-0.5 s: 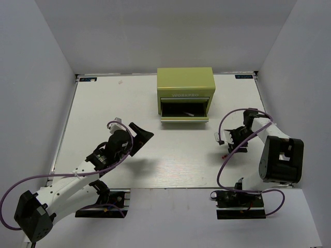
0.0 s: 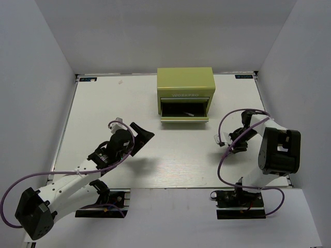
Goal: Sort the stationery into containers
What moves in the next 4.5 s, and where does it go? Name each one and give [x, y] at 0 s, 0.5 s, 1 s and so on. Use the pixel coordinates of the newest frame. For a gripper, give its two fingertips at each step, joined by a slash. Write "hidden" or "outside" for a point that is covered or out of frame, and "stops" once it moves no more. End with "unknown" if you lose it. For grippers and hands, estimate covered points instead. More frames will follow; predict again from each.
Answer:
red pen: [230, 154] [213, 137] [196, 121] [183, 111] hidden hidden hidden hidden hidden hidden
green toolbox drawer: [185, 113] [185, 113] [185, 113] [185, 113] [185, 113] [185, 112] [185, 105] stops
robot's left gripper: [143, 144]/[153, 134] [144, 144]/[154, 134] [150, 142]/[160, 132] [151, 141]/[162, 132] [151, 141]/[161, 131] [151, 140]/[161, 131] [149, 139]/[160, 130] [148, 140]/[158, 131] [147, 140]/[158, 131] [150, 132]/[162, 126]
robot's right gripper: [234, 153]/[231, 147] [229, 149]/[228, 148] [203, 113]/[203, 112] [186, 113]/[186, 106] [183, 117]/[183, 117] [183, 130]/[183, 130] [185, 112]/[185, 112] [187, 107]/[187, 107] [181, 116]/[184, 104] [181, 113]/[192, 101]

